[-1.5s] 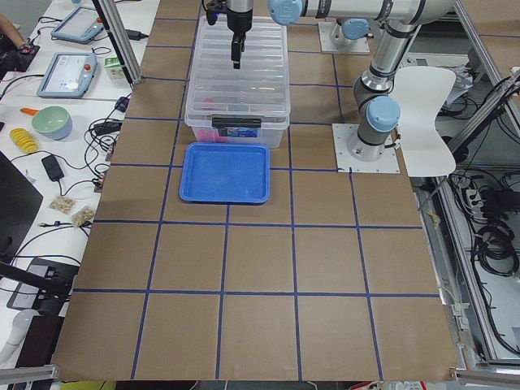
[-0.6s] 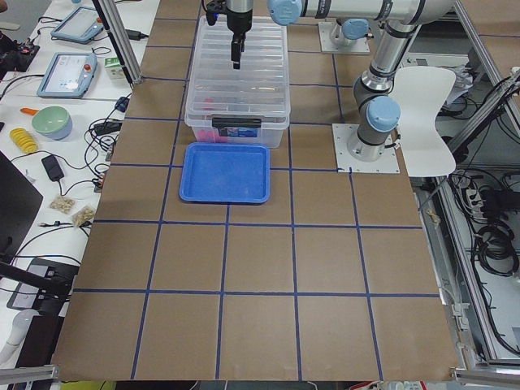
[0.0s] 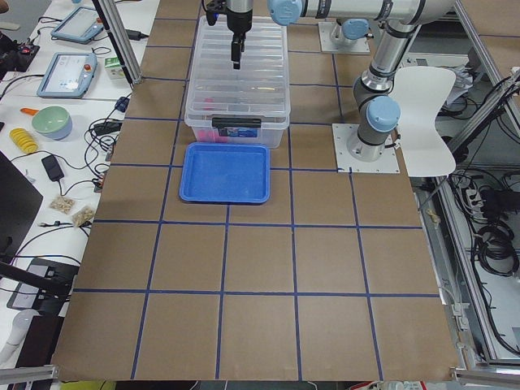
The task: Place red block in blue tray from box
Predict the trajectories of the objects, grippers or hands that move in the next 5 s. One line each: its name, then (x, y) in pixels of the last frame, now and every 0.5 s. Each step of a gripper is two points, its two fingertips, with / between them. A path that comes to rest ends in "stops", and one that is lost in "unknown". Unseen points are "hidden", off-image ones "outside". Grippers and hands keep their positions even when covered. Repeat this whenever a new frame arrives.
clear plastic box lid: (240, 65) (240, 65) (240, 65) (240, 65) (240, 65) (240, 65) (240, 65) (240, 65) (240, 62) (240, 58) (241, 51)
robot's right gripper: outside outside outside (245, 9)/outside (243, 15)/(245, 4) (243, 18)/(245, 7) (243, 20)/(245, 9) (243, 21)/(245, 11) (243, 21)/(245, 10) (243, 17)/(244, 6) (243, 11)/(244, 0)

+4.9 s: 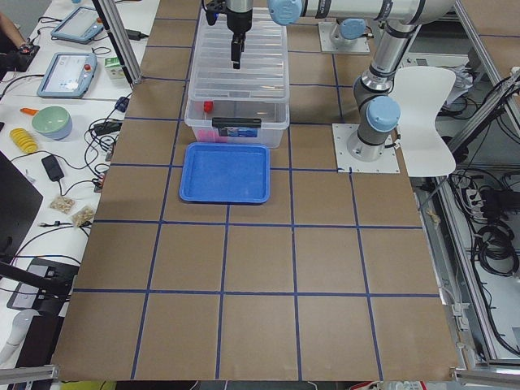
clear plastic box lid: (240, 53) (241, 48) (241, 42) (241, 38) stops
robot's left gripper: (237, 69)/(241, 53) (237, 69)/(242, 53) (237, 69)/(242, 53) (238, 71)/(243, 56) (242, 75)/(246, 59) (243, 84)/(247, 68) (244, 99)/(246, 83) (248, 105)/(247, 88) (253, 112)/(250, 96) (256, 120)/(250, 104) (254, 125)/(247, 111)
robot's right gripper: (243, 13)/(244, 2) (244, 8)/outside (244, 3)/outside outside outside outside outside outside outside outside outside

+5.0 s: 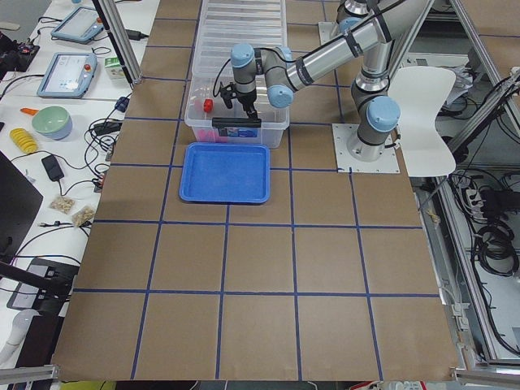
red block: hidden hidden hidden hidden hidden (237, 120) (235, 109) (233, 97) (230, 125) (229, 148) (231, 161)
robot's left gripper: (254, 125)/(247, 110) (254, 130)/(247, 115) (253, 131)/(247, 116) (252, 131)/(246, 117) (250, 129)/(247, 122) (245, 125)/(243, 120) (246, 113)/(244, 107) (242, 98)/(240, 93) (239, 120)/(239, 114) (235, 159)/(236, 152) (236, 172)/(238, 165)

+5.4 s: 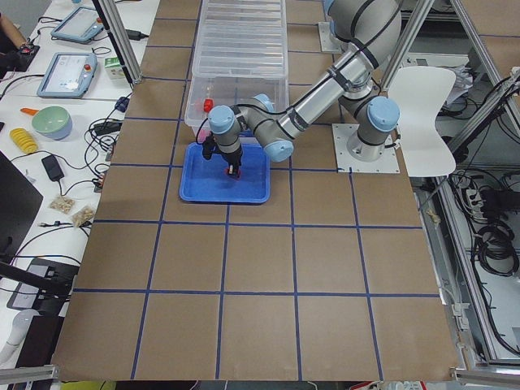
clear plastic box lid: (241, 35) (241, 35) (241, 35) (241, 36) (241, 36) (241, 38) (241, 43) (241, 51) (240, 58) (240, 62) (240, 64)
robot's left gripper: (237, 175)/(239, 167) (235, 170)/(238, 151) (232, 137)/(235, 117) (233, 88)/(234, 71) (239, 62)/(241, 46) (239, 61)/(241, 44) (240, 68)/(241, 51) (241, 71)/(242, 54) (241, 74)/(241, 57) (238, 75)/(238, 59) (238, 77)/(239, 60)
robot's right gripper: outside outside outside outside outside outside (242, 1)/outside (241, 7)/outside (240, 13)/(245, 3) (240, 18)/(245, 8) (238, 18)/(244, 8)

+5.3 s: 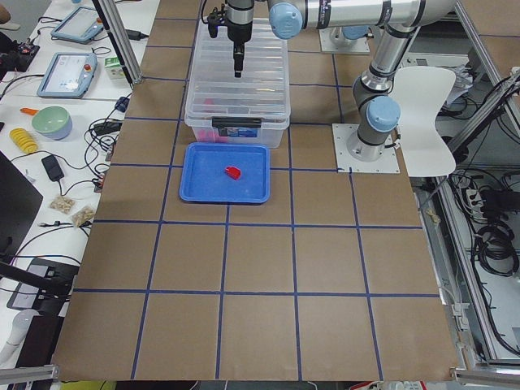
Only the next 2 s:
robot's right gripper: (235, 12)/(241, 2) outside outside outside outside

